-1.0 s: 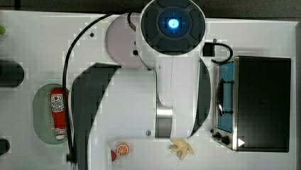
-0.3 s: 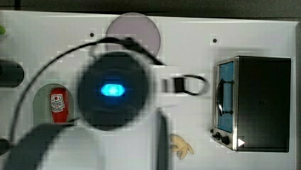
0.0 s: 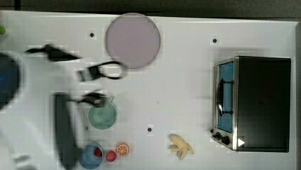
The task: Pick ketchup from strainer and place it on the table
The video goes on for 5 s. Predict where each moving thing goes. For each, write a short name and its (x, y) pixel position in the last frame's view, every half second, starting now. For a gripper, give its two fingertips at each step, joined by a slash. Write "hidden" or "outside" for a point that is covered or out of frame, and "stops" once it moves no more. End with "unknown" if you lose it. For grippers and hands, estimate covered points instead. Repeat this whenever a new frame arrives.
red ketchup bottle: hidden (59, 112) (59, 112) hidden hidden hidden (45, 113) (38, 108) (84, 102) (131, 96) (179, 90)
gripper: (99, 97)/(70, 84) (45, 116)/(17, 115) (45, 112)/(20, 114) (69, 107)/(48, 107) (69, 109)/(49, 108) (64, 111)/(50, 110) (49, 113)/(33, 110) (42, 105)/(23, 102) (90, 80)/(72, 75) (166, 71)/(151, 63) (185, 89)/(173, 81)

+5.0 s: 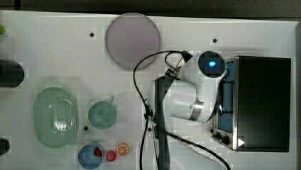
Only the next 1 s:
gripper: (183, 91)/(171, 83) (163, 99)/(148, 91) (168, 96)/(150, 87)

